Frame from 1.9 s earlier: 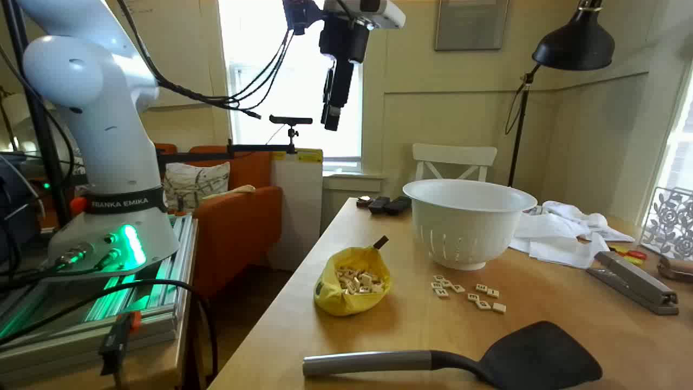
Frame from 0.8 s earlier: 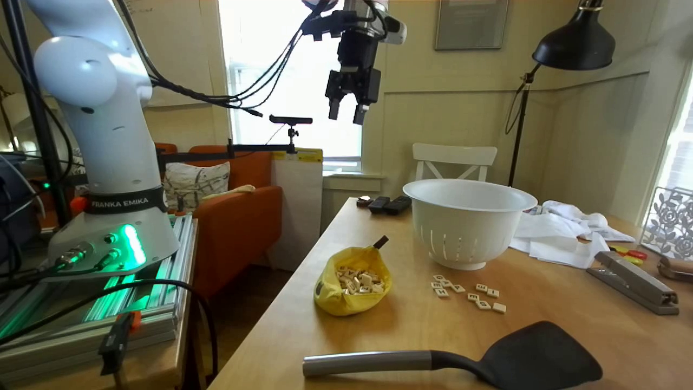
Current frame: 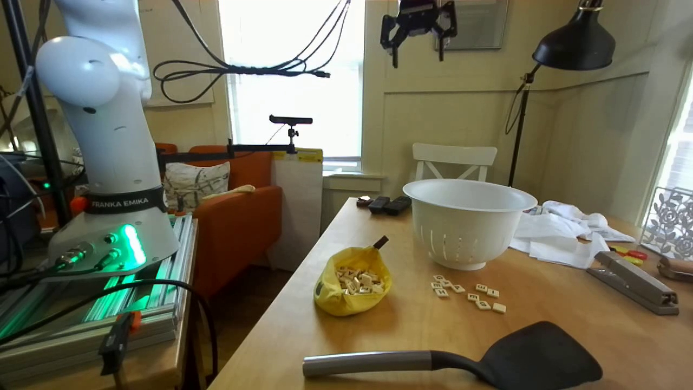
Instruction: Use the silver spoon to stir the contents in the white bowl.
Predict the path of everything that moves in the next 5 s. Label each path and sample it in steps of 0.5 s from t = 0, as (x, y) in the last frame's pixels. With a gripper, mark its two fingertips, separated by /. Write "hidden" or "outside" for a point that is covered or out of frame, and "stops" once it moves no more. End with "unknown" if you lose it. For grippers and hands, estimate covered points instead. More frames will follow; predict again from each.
gripper: (443, 56)/(400, 65) (484, 37)/(436, 50) (484, 37)/(436, 50) (497, 71)/(450, 81) (497, 119)/(452, 126) (497, 154)/(452, 159) (495, 156)/(451, 160) (473, 185)/(430, 185) (473, 193)/(435, 196) (473, 194)/(439, 199) (485, 202)/(451, 207)

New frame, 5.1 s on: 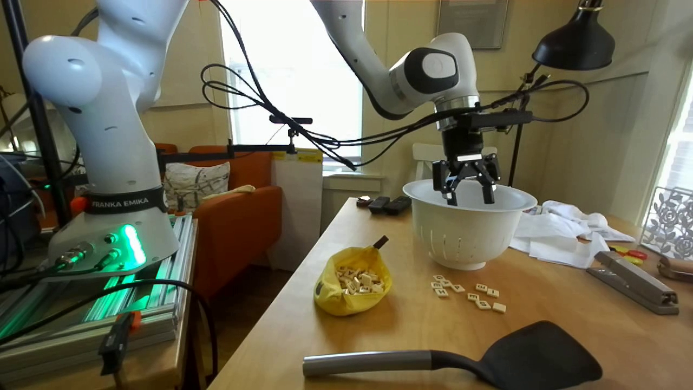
white colander bowl: (468, 221) (468, 221) (468, 221) (468, 221) (468, 221) (468, 221) (469, 221) (470, 221) (474, 223) (478, 226) (481, 228)
gripper: (489, 203)/(456, 210) (501, 210)/(468, 219) (506, 219)/(474, 229) (507, 226)/(474, 236) (505, 228)/(473, 238) (506, 231)/(476, 242) (504, 239)/(489, 246) (505, 242)/(492, 247) (506, 244)/(495, 248) (511, 246)/(493, 253) (511, 251)/(495, 257)

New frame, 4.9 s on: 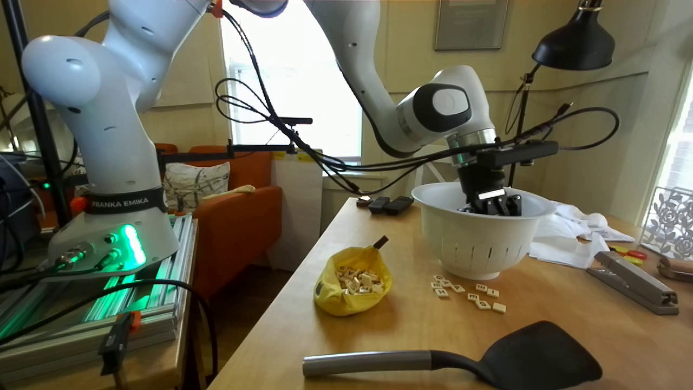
silver spoon: hidden hidden hidden hidden (466, 202) (475, 190) (492, 171) (508, 162) (523, 162) (523, 175) (513, 198)
gripper: (511, 250)/(494, 256) (508, 253)/(495, 257) (498, 256)/(496, 256) (490, 253)/(489, 253) (485, 230)/(484, 230) (501, 198)/(500, 199) (524, 172)/(523, 173) (561, 116)/(562, 117) (572, 136)/(572, 137) (557, 161)/(558, 162) (542, 186)/(543, 187)

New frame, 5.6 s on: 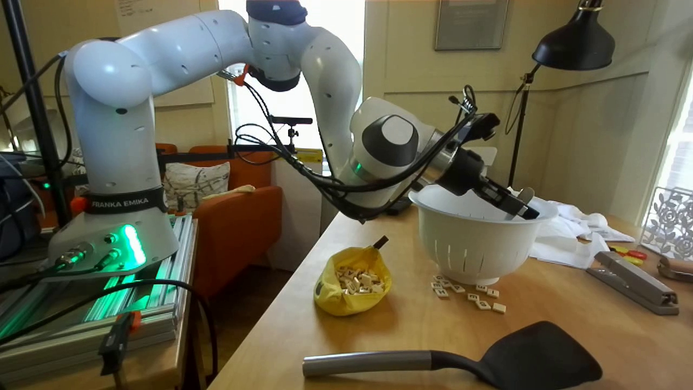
silver spoon: (501, 225) (493, 229) (476, 227) (470, 212) (479, 220) (487, 228) (490, 235) (462, 235) (449, 227) (445, 213) (461, 212)
white colander bowl: (480, 231) (477, 232) (469, 233) (469, 233) (467, 233) (466, 232) (462, 232) (447, 235) stops
gripper: (530, 216)/(531, 217) (520, 220)/(521, 221) (497, 220)/(498, 221) (504, 196)/(505, 197) (530, 181)/(532, 182) (540, 209)/(541, 209) (520, 230)/(521, 231) (489, 232)/(490, 232) (475, 220)/(476, 221) (474, 194)/(475, 195) (492, 191)/(493, 192)

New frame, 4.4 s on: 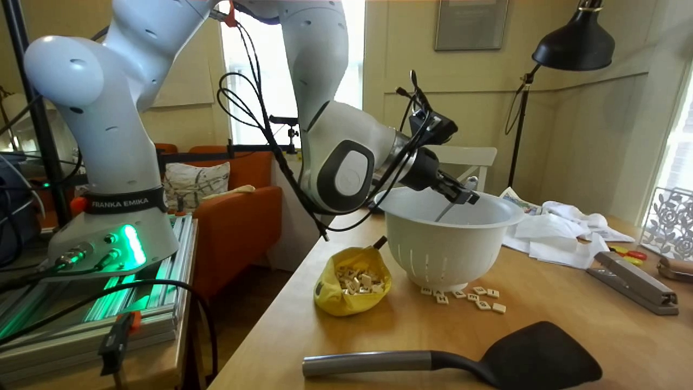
silver spoon: (443, 215) (457, 211) (470, 219) (466, 230) (454, 226) (447, 216) (463, 182) (476, 150) (434, 144) (412, 157) (398, 177)
gripper: (472, 199)/(473, 200) (488, 189)/(490, 190) (503, 205)/(505, 206) (493, 223)/(495, 224) (476, 224)/(477, 225) (476, 206)/(477, 207) (511, 194)/(512, 194) (515, 124)/(517, 125) (475, 127)/(475, 128) (417, 179)/(417, 180) (411, 193)/(411, 194)

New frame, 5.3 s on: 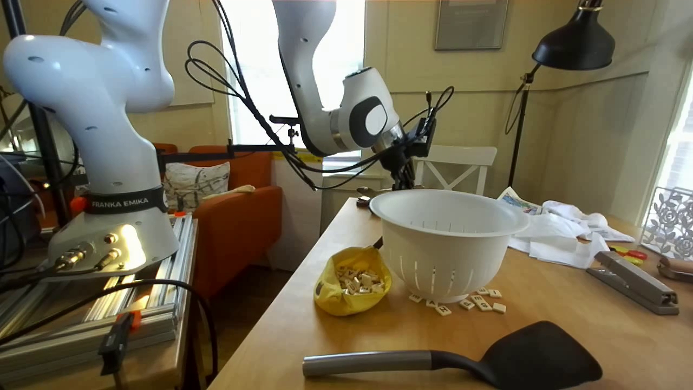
silver spoon: (388, 191) (391, 201) (394, 211) (397, 220) stops
gripper: (413, 198)/(413, 199) (414, 209)/(414, 210) (418, 219)/(418, 221) (422, 225)/(422, 226) (423, 218)/(423, 230) (430, 203)/(432, 223) (407, 167)/(414, 183) (411, 146)/(424, 148) (412, 141)/(426, 131) (419, 108)/(425, 96) (400, 107)/(390, 100)

